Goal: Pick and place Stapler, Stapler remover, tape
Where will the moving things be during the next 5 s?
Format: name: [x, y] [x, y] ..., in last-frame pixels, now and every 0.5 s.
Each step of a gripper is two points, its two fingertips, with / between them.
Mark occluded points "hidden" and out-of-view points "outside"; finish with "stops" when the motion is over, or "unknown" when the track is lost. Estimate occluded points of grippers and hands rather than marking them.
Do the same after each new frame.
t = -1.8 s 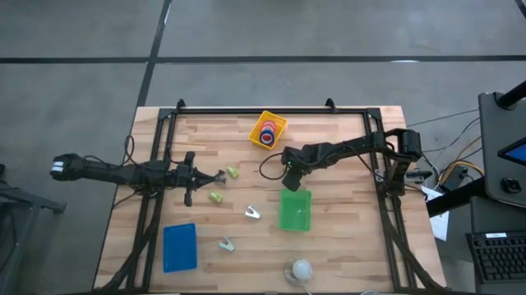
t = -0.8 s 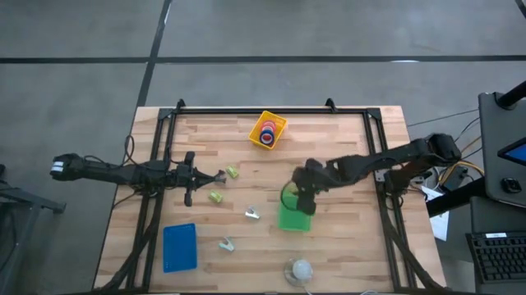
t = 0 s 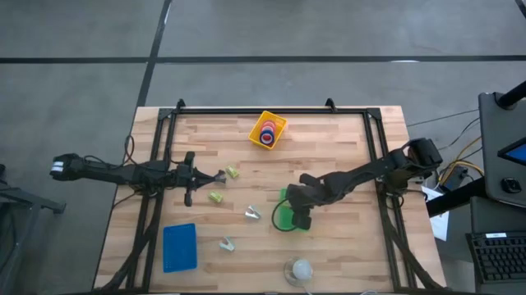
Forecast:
robot's left gripper: [215, 179]/[215, 180] [215, 179]/[215, 180] [215, 179]/[215, 180] [215, 179]/[215, 180] [215, 179]/[215, 180] [215, 179]/[215, 180] [215, 179]/[215, 180] [215, 179]/[215, 180] [215, 179]/[215, 180] [214, 176]/[214, 177] [212, 168]/[212, 169]
robot's right gripper: [292, 208]/[293, 202] [294, 205]/[296, 199] [296, 202]/[297, 196] [294, 202]/[297, 192] [269, 202]/[272, 191] [250, 199]/[253, 187] [250, 204]/[252, 194] [267, 202]/[267, 202] [304, 210]/[304, 210] [321, 197]/[321, 197] [333, 189]/[333, 189]

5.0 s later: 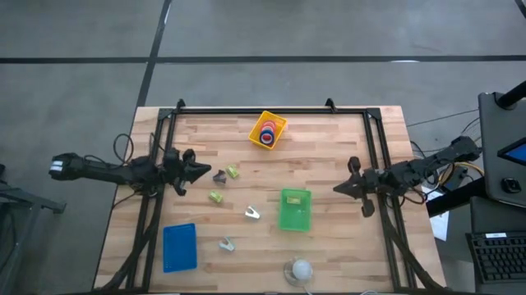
robot's left gripper: [212, 168]/[212, 169] [226, 162]/[229, 169] [233, 161]/[235, 172] [236, 165]/[233, 175] [236, 166]/[232, 175] [238, 169]/[237, 173] [238, 171]/[237, 176] [221, 201]/[221, 207] [195, 226]/[196, 232] [181, 238]/[183, 243] [180, 242]/[180, 246]

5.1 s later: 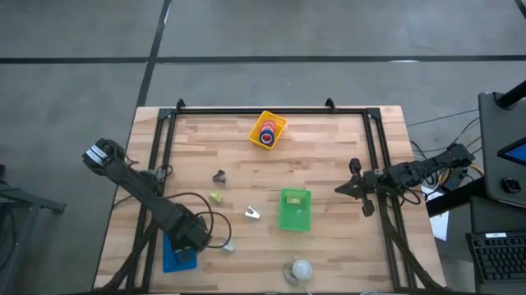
small green stapler: hidden hidden hidden hidden hidden [203, 229] [255, 207] [289, 202] [293, 206] [298, 211] [298, 212]
robot's left gripper: [181, 244]/[181, 247] [182, 242]/[184, 251] [182, 241]/[185, 255] [186, 244]/[187, 252] [185, 246]/[186, 251] [205, 229]/[205, 235] [257, 204]/[257, 211] [293, 196]/[293, 203] [296, 204]/[296, 211] [288, 199]/[286, 212] [244, 192]/[242, 204]

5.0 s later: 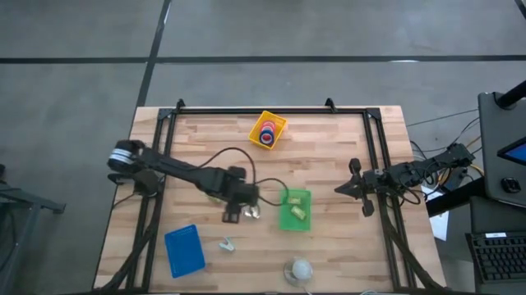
small green stapler: [215, 197] hidden hidden hidden hidden [261, 199] [279, 205] [290, 210] [293, 212] [297, 219] [298, 222]
robot's left gripper: [244, 192]/[242, 204] [219, 189]/[217, 201] [221, 192]/[219, 204] [221, 197]/[219, 204] [225, 196]/[224, 202] [258, 198]/[258, 205] [284, 202]/[284, 208] [299, 206]/[299, 213] [298, 206]/[299, 212] [301, 202]/[302, 213] [290, 202]/[289, 214]

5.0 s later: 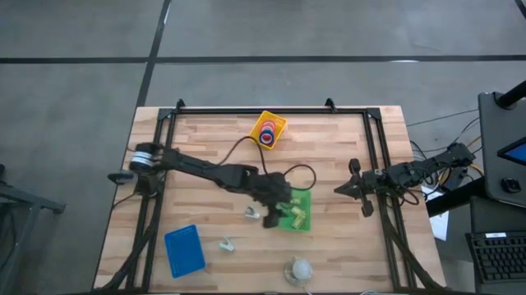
small pale blue stapler: [252, 213] [252, 213] [252, 213] [252, 213] [252, 213] [248, 216] [240, 222] [233, 227] [199, 232] hidden hidden
robot's left gripper: [290, 202]/[289, 214] [258, 195]/[258, 207] [254, 195]/[253, 207] [257, 196]/[257, 208] [256, 198]/[255, 210] [256, 204]/[256, 208] [254, 209]/[254, 210] [233, 222]/[233, 222] [188, 229]/[188, 229] [183, 239]/[183, 239] [185, 238]/[186, 240]

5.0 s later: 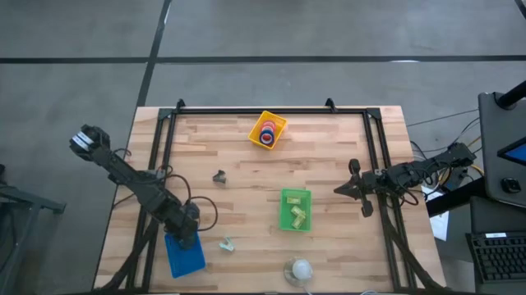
small pale blue stapler: [227, 244] [227, 244] [227, 244] [228, 244] [229, 244] [230, 244] [212, 246] [193, 247] [192, 253] stops
robot's left gripper: [185, 238]/[186, 240] [204, 236]/[205, 241] [226, 232]/[224, 238] [232, 234]/[231, 239] [231, 237]/[230, 241] [232, 240]/[231, 241] [214, 241]/[214, 241] [188, 243]/[188, 243] [189, 250]/[189, 250] [187, 249]/[188, 250] [199, 238]/[200, 241]

